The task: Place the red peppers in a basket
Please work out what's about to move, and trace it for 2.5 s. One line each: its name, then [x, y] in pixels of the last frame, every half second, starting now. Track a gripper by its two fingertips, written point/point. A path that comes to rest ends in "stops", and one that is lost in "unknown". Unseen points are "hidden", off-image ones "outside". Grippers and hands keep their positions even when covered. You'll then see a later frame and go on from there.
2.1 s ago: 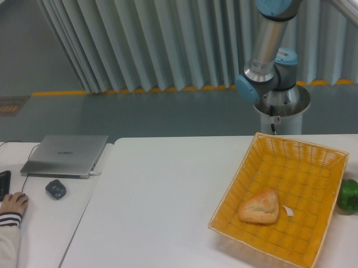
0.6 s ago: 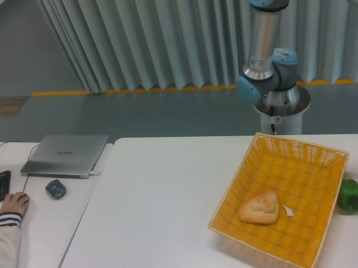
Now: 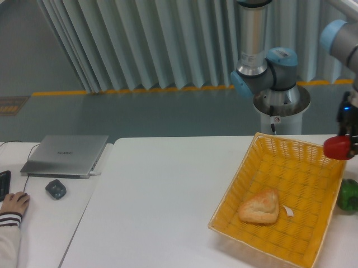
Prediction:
red bell pepper: [338, 148] [322, 169] [311, 180] [302, 182] stops
gripper: [349, 152]/[344, 143] [322, 155]/[317, 145] [327, 159]/[315, 136] [352, 172]/[335, 150] outside outside

